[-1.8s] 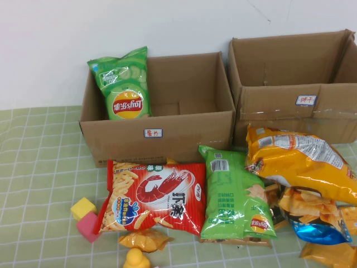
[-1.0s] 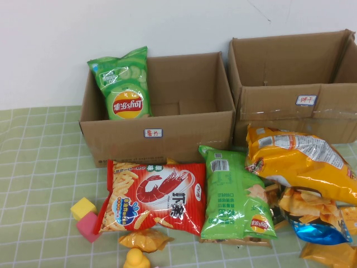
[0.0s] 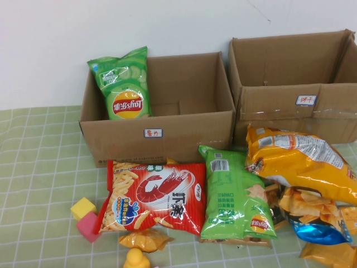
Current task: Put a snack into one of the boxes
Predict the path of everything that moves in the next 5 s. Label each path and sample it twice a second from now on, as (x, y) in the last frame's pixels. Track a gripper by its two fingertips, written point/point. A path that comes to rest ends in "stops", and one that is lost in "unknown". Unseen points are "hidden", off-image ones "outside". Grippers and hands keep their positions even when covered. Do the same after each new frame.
robot's right gripper: outside outside outside outside outside outside outside outside outside (294, 179)/(322, 157) (294, 172)/(321, 147)

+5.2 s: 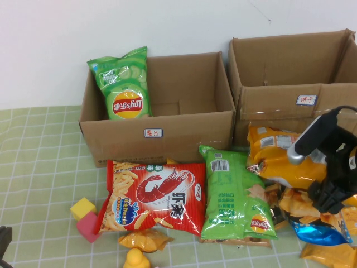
large yellow chip bag: (303, 162) (304, 157) (300, 133) (266, 86) (202, 43) (172, 39) (170, 72) (168, 99) stops
robot's left gripper: outside outside outside outside outside outside outside outside outside outside (57, 217)/(57, 217)
robot's right gripper: (295, 181)/(319, 155) (301, 170)/(310, 160) (308, 135)/(317, 127) (274, 95)/(284, 89) (215, 22)/(225, 14) (188, 48)/(209, 34) outside (239, 88)/(240, 87) (344, 141)/(344, 141) outside (355, 229)/(355, 229)

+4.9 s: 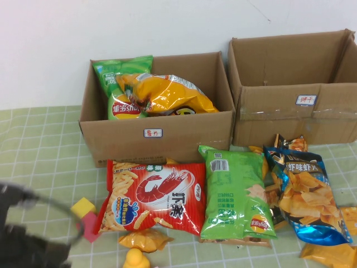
small orange snack packet: (146, 240) (146, 240) hidden hidden hidden (170, 208) (226, 166) (291, 68) (295, 21) hidden hidden
red shrimp snack bag: (154, 197) (154, 197) (154, 197) (154, 197) (155, 193) (156, 189) (156, 192) stops
robot's left gripper: (45, 236)/(45, 236) (118, 196)/(118, 196) (146, 216)/(154, 226) (151, 219)/(166, 242) (151, 225)/(157, 233) (158, 201)/(161, 205) (229, 137)/(234, 141) outside outside outside/(271, 1) (248, 38)/(263, 45)
robot's right gripper: (352, 232)/(352, 231) outside outside outside outside outside outside outside outside stops

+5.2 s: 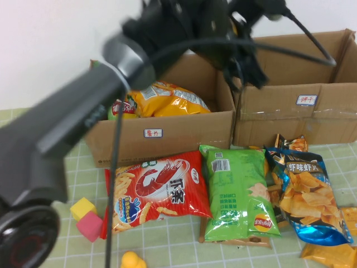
robot's left gripper: (227, 30)/(228, 31) outside outside outside outside outside outside outside outside outside outside
robot's right gripper: (356, 215)/(356, 215) (355, 217)/(355, 217) (344, 220)/(351, 216) (337, 220)/(337, 220) (332, 219)/(332, 219) (337, 224)/(337, 224) (341, 200)/(341, 200) outside stops

